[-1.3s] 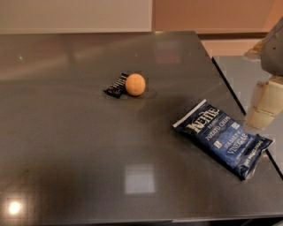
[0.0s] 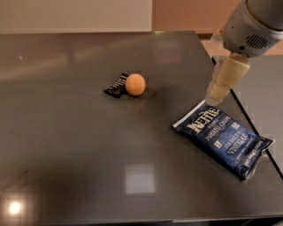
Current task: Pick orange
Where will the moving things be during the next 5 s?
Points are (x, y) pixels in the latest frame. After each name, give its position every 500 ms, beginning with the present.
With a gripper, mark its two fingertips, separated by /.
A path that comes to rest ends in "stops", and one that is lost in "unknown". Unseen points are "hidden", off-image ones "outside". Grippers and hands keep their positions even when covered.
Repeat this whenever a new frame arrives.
orange: (135, 85) (135, 85) (135, 85) (135, 85) (135, 85) (135, 85) (135, 85) (135, 85) (135, 85) (139, 80) (144, 73)
robot gripper: (211, 102)/(213, 39) (188, 95)/(192, 38) (170, 94)/(176, 40) (156, 95)/(162, 44) (144, 95)/(151, 49) (140, 98)/(147, 55) (137, 100)/(144, 60) (134, 100)/(140, 67) (134, 94)/(136, 78) (138, 91)/(141, 74) (144, 85)/(146, 66)

